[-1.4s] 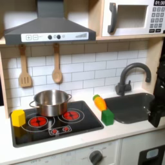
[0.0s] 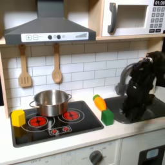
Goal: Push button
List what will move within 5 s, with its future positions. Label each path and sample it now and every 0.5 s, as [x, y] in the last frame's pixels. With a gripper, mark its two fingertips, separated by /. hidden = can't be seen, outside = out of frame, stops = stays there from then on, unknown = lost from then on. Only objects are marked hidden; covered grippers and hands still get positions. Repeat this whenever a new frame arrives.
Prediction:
black robot gripper: [132, 122]/[131, 120] [116, 105]/[115, 103] [100, 87]/[99, 85] [86, 72]/[85, 70] [79, 64]/[78, 63] [72, 57]/[71, 56] [66, 50]/[64, 48] [62, 47]/[61, 46] [59, 44]/[58, 43] [59, 44]/[58, 42] [62, 45]/[61, 43]

